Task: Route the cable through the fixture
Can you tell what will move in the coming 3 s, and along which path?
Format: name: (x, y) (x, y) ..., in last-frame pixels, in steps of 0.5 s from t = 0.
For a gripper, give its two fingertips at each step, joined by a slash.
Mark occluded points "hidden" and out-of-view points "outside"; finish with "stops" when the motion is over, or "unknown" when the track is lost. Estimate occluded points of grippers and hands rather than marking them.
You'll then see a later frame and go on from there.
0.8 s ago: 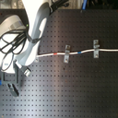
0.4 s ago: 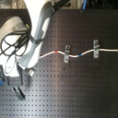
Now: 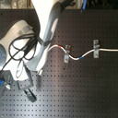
white cable with red and blue marks: (69, 55) (68, 54) (67, 53) stops
robot's right gripper: (26, 58)/(25, 57) (31, 60)/(30, 59) (28, 55)/(28, 54) (28, 55)/(28, 54) (29, 55)/(29, 54) (29, 52)/(29, 51) (30, 49)/(30, 48)

